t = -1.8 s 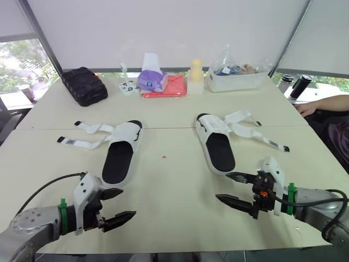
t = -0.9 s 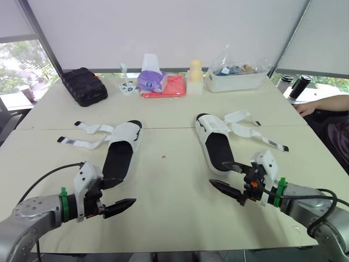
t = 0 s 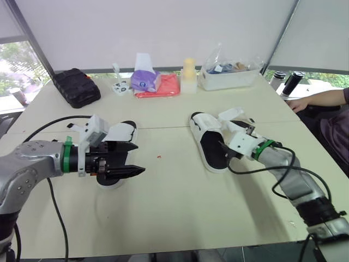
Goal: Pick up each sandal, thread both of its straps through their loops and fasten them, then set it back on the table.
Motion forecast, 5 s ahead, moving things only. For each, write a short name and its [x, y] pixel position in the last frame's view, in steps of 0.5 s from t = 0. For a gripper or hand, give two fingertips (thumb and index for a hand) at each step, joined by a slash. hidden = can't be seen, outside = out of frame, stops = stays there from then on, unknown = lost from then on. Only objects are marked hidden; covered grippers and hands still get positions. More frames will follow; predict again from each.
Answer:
white and black sandal: [211, 140] [209, 139] [212, 140] [204, 166] [192, 177] [185, 171] [181, 170] [181, 170] [182, 170] [185, 170] [185, 170]
left gripper: [139, 147]/[146, 169] [135, 155]/[144, 175] [131, 159]/[141, 177] [135, 161]/[144, 178] [141, 162]/[150, 180] [143, 163]/[153, 181] [143, 161]/[152, 179] [146, 161]/[148, 172] [150, 166]/[152, 170] stops
right gripper: [230, 121]/[219, 142] [211, 122]/[210, 135] [204, 127]/[208, 138] [195, 161]/[201, 166] [182, 175]/[189, 177] [173, 168]/[180, 170] [181, 158]/[187, 165] [208, 142]/[213, 158] [209, 118]/[204, 142] [199, 117]/[195, 134] [197, 118]/[194, 133]
human hand: [294, 112]/[287, 108] [291, 111]/[285, 107] [291, 109]/[285, 105] [291, 109]/[284, 105] [288, 109]/[282, 105] [287, 108]/[281, 104] [285, 108]/[279, 104] [284, 108]/[278, 104] [288, 112]/[283, 110] [293, 114]/[288, 111] [298, 114]/[294, 110]

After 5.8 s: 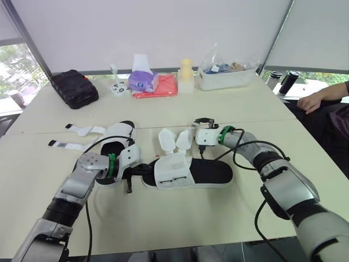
right gripper: [194, 121]/[193, 131] [191, 115]/[192, 119] [191, 110]/[193, 114] [199, 116]/[195, 123] [230, 90]/[214, 105] [194, 118]/[197, 121] [184, 136]/[191, 144] [183, 133]/[190, 143] [183, 131]/[189, 142] [179, 122]/[186, 134] [179, 116]/[183, 122]
human hand: [306, 114]/[304, 110] [309, 113]/[306, 110] [308, 111]/[305, 107] [303, 108]/[299, 105] [297, 111]/[293, 109] [307, 112]/[302, 110] [308, 111]/[303, 109] [306, 110]/[302, 108] stops

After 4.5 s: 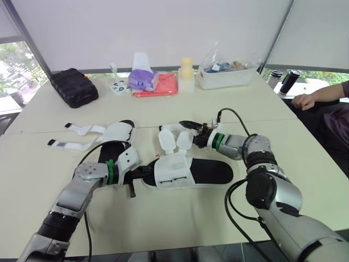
white and black sandal: [187, 170] [187, 170] [188, 171] [190, 171] [191, 171] [192, 172] [194, 173] stops
left gripper: [153, 169]/[154, 172] [153, 169]/[154, 173] [154, 169]/[155, 173] [156, 168]/[157, 172] [158, 168]/[159, 172] [159, 169]/[160, 173] stops
right gripper: [179, 122]/[186, 134] [179, 116]/[183, 122] [180, 122]/[179, 126] [182, 137]/[180, 147] [186, 142]/[186, 159] [189, 155]/[185, 170] [191, 168]/[183, 182] [182, 171]/[173, 182] [181, 165]/[179, 167] [193, 162]/[191, 164] [194, 158]/[192, 160]
human hand: [303, 110]/[299, 108] [304, 110]/[299, 108] [305, 111]/[300, 108] [308, 113]/[304, 110] [311, 115]/[307, 112] [313, 117]/[309, 114] [315, 119]/[311, 116] stops

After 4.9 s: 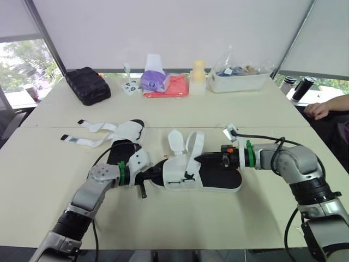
right gripper: [195, 157]/[194, 159] [187, 162]/[185, 163] [183, 158]/[182, 159] [186, 152]/[184, 153] [186, 160]/[184, 162] [186, 167]/[184, 169] [186, 173]/[184, 174] [191, 179]/[187, 184] [202, 188]/[196, 201] [197, 187]/[187, 196] [187, 188]/[184, 191]

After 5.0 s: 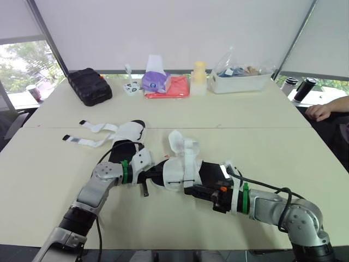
right gripper: [187, 188]/[184, 191] [186, 177]/[184, 180] [185, 166]/[184, 169] [185, 155]/[184, 159] [187, 149]/[186, 152] [189, 143]/[188, 145] [191, 147]/[190, 149] [192, 152]/[191, 153] [188, 148]/[188, 150] [180, 139]/[183, 143] [171, 129]/[177, 135]

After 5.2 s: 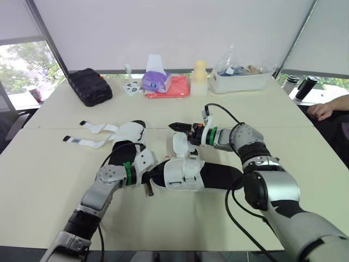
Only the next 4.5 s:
white and black sandal: [196, 175] [197, 175] [198, 176] [200, 183] [202, 186] [203, 185] stops
left gripper: [162, 171]/[164, 175] [163, 171]/[164, 175] [164, 171]/[165, 174] [165, 170]/[167, 173] [167, 169]/[168, 173] stops
right gripper: [168, 126]/[174, 132] [173, 140]/[173, 145] [179, 146]/[177, 150] [182, 149]/[180, 153] [183, 150]/[181, 152] [182, 142]/[185, 146] [197, 132]/[195, 142] [216, 122]/[206, 139] [197, 154]/[186, 168] [188, 151]/[174, 161]
human hand: [318, 120]/[315, 117] [318, 119]/[315, 116] [319, 119]/[316, 116] [318, 120]/[315, 117] [319, 121]/[315, 117] [318, 120]/[314, 117] [317, 121]/[314, 118] [317, 122]/[314, 118] [320, 123]/[317, 119] [327, 107]/[324, 111]

